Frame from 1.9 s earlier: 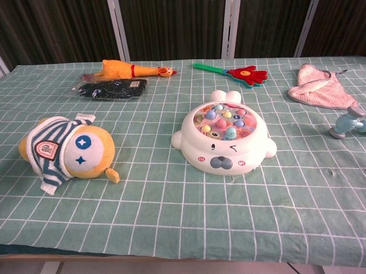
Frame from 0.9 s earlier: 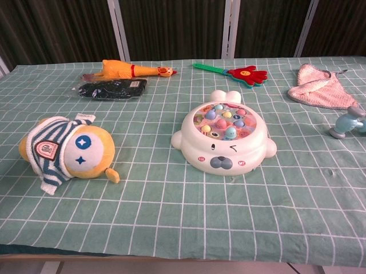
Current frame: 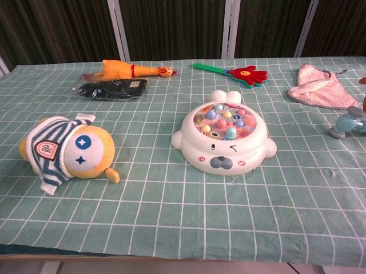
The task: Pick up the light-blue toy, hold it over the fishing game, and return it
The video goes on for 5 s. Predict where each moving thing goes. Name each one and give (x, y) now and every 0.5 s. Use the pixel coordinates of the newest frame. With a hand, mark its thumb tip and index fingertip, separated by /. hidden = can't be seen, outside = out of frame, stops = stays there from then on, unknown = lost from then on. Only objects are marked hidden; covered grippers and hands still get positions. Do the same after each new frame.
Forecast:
five-fingered robot hand: (365, 123)/(359, 82) (359, 125)/(348, 86) (357, 126)/(344, 88) (355, 126)/(343, 89) (353, 127)/(342, 93) (353, 127)/(345, 104) (352, 128)/(351, 114) (351, 128)/(354, 119) (350, 129)/(353, 121) (349, 130)/(353, 121) (347, 126)/(351, 119)

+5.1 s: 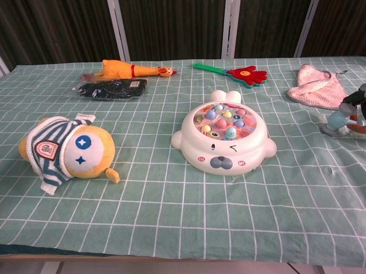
light-blue toy hammer: (351, 120) (339, 82) (290, 85) (260, 101) (252, 112) (251, 111) (242, 98) (240, 106) (240, 97) (233, 93) (232, 97)
five-fingered robot hand: (347, 126)/(351, 118) (337, 88)/(341, 79) (281, 91)/(284, 80) (250, 106)/(251, 95) (241, 116)/(242, 106) (241, 115)/(242, 104) (231, 102)/(232, 92) (230, 111)/(231, 100) (229, 102)/(231, 91) (222, 98)/(224, 87) (221, 101)/(222, 91)

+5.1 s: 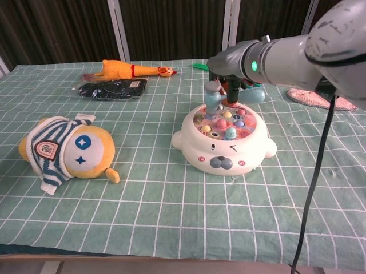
light-blue toy hammer: (232, 98) (266, 88) (306, 107) (323, 124) (327, 128) (328, 129) (330, 130) (333, 129) (336, 129) (340, 128) (339, 127)
five-fingered robot hand: (221, 102)/(222, 92) (257, 93)/(260, 83) (299, 111)/(303, 102) (317, 128)/(321, 118) (320, 132)/(324, 124) (320, 134)/(324, 125) (322, 135)/(326, 126) (326, 135)/(328, 125) (329, 136)/(329, 122) (332, 135)/(332, 119) (334, 134)/(332, 116)

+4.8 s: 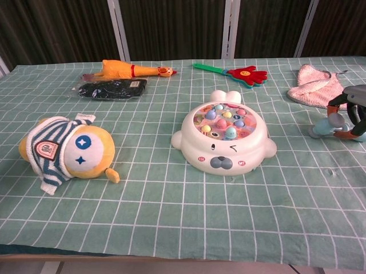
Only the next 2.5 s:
five-fingered robot hand: (333, 134)/(331, 118) (336, 133)/(333, 114) (338, 131)/(334, 111) (345, 129)/(335, 106) (359, 127)/(337, 83) outside

